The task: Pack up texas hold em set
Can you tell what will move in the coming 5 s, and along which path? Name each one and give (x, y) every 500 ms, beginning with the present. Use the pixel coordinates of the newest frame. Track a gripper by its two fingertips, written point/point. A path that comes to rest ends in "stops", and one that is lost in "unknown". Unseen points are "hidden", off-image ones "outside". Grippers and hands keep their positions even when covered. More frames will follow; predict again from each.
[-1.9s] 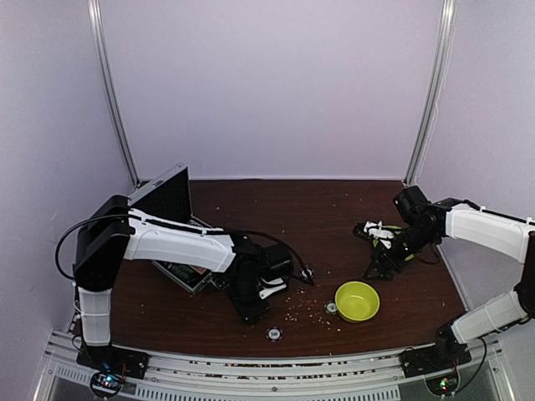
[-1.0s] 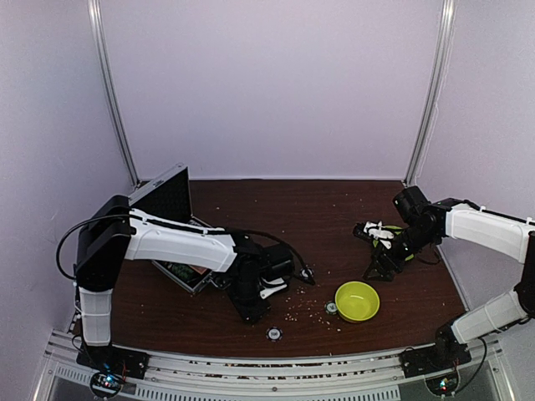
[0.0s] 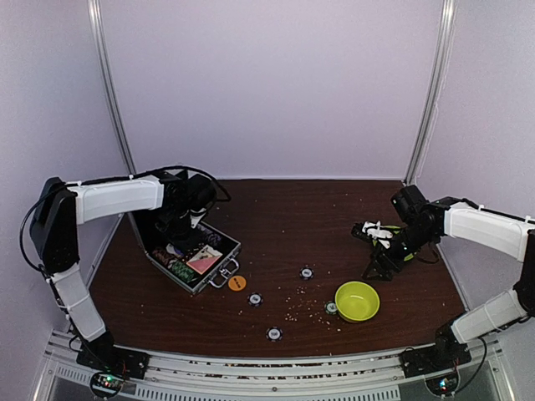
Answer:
left gripper: (170, 246)/(179, 248) (168, 244)/(177, 247) (166, 242)/(177, 245) (164, 240)/(178, 244) (177, 245)/(192, 251) (215, 266)/(232, 273) (225, 278)/(245, 284) (228, 281)/(249, 287) (233, 277)/(255, 284) (227, 283)/(249, 287) (234, 284)/(255, 289)

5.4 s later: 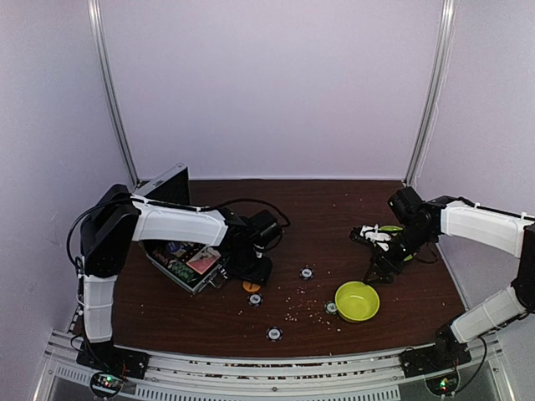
orange round button: (252, 285) (252, 285) (252, 285) (252, 286) (253, 286) hidden (174, 246) stops
left gripper: (242, 280)/(262, 285) (244, 281)/(263, 287) (244, 284)/(260, 291) (246, 283)/(261, 290) (242, 278)/(257, 285) (213, 250)/(227, 256) (177, 242)/(190, 248) (167, 240)/(180, 246) (166, 239)/(181, 245) (166, 233)/(183, 239) (187, 238)/(207, 244)

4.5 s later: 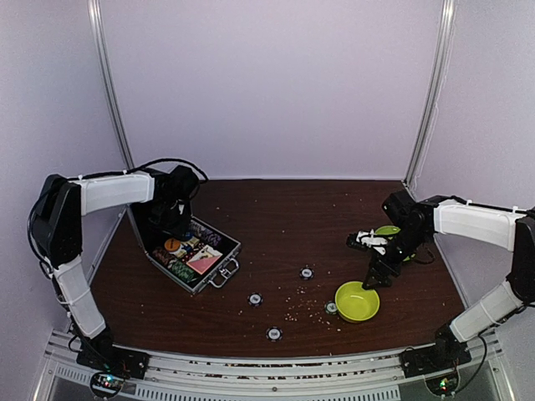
green poker chip: (331, 307) (331, 307) (331, 307) (331, 307) (331, 307) (331, 307) (324, 310) (309, 314) (298, 317) stops
left gripper: (166, 232)/(183, 239) (189, 239)/(208, 245) (256, 274)/(272, 270) (290, 304)/(311, 299) (305, 312)/(324, 307) (316, 317)/(332, 311) (310, 319)/(326, 315) (293, 323)/(310, 320) (283, 327)/(299, 324) (282, 323)/(294, 321) (221, 286)/(230, 283)
right gripper: (363, 287)/(389, 286) (364, 287)/(389, 286) (364, 285)/(390, 284) (364, 274)/(390, 277) (365, 268)/(392, 272) stops

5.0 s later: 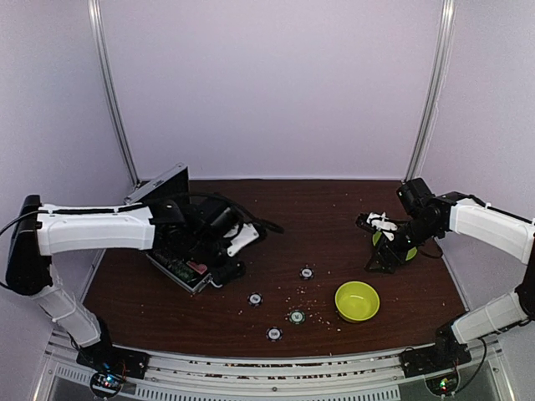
left gripper: (217, 284)/(226, 281) (182, 284)/(191, 282) (186, 282)/(194, 279) (183, 275)/(193, 272) (180, 268)/(191, 266) (238, 294)/(252, 291) (288, 317)/(303, 313) (289, 321)/(303, 319) (281, 316)/(294, 314) (271, 308)/(282, 306) (245, 298)/(256, 296)

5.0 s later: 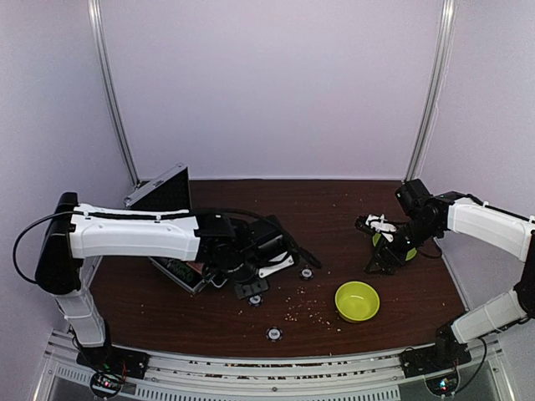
left gripper: (240, 297)/(250, 295) (188, 293)/(197, 291) (185, 292)/(194, 290) (187, 290)/(196, 289) (187, 288)/(196, 287) (186, 284)/(195, 283) (186, 280)/(194, 277) (187, 281)/(196, 278) (184, 277)/(197, 275) (203, 262)/(217, 259) (229, 258)/(243, 257)

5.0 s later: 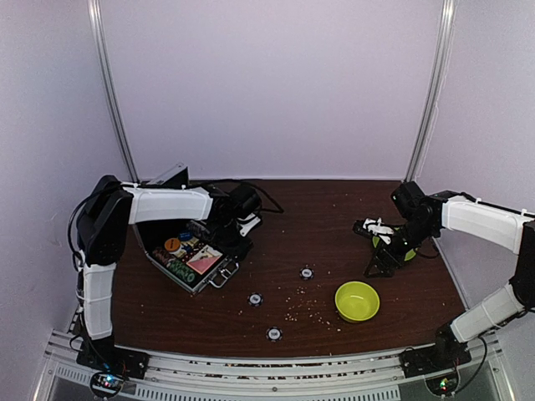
orange round button: (172, 245) (174, 245) (187, 250) stops
green poker chip: (190, 277) (190, 277) (191, 289) stops
aluminium poker case: (182, 234) (184, 235) (195, 241) (198, 243) stops
left gripper: (229, 258)/(243, 257) (229, 260)/(243, 260) (235, 282)/(250, 279) (222, 273)/(242, 266) (198, 259)/(220, 247) (183, 258)/(205, 247) (161, 246)/(175, 224) (150, 235)/(156, 210) (147, 233)/(150, 209) stops
right gripper: (364, 276)/(390, 277) (364, 276)/(390, 277) (364, 277)/(390, 277) (364, 277)/(390, 277) (356, 272)/(382, 273) (333, 259)/(362, 260) (289, 276)/(316, 276) (259, 298)/(282, 296) (252, 306)/(273, 303) stops

